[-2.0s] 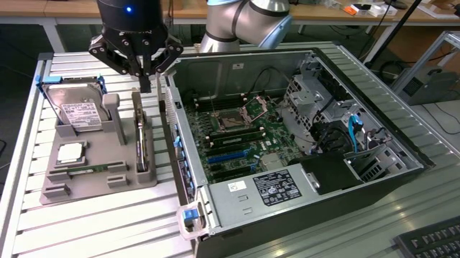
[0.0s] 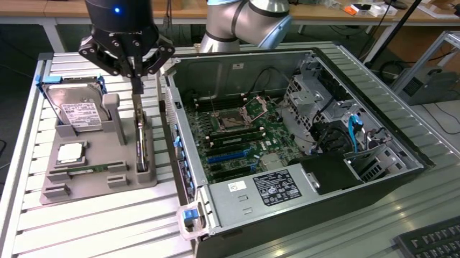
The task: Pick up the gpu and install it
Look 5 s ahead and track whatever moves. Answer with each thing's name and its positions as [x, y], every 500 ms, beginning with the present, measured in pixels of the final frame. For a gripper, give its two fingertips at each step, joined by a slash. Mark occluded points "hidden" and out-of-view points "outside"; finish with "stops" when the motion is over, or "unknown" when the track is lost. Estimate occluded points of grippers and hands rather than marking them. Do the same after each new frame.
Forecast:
black two-finger robot gripper: [136, 93]/[141, 93] [134, 94]/[139, 94] [133, 94]/[138, 94] [131, 94]/[136, 94] [129, 94]/[134, 94] [126, 95]/[131, 95] [126, 95]/[131, 95] [126, 95]/[131, 95] [122, 95]/[135, 94] [116, 95]/[141, 94] [115, 96]/[142, 94]

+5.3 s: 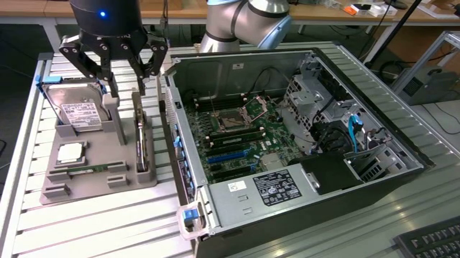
black two-finger robot gripper: [116, 97]/[142, 95] [116, 102]/[143, 100] [116, 102]/[143, 100] [116, 102]/[143, 100] [117, 103]/[143, 101] stops

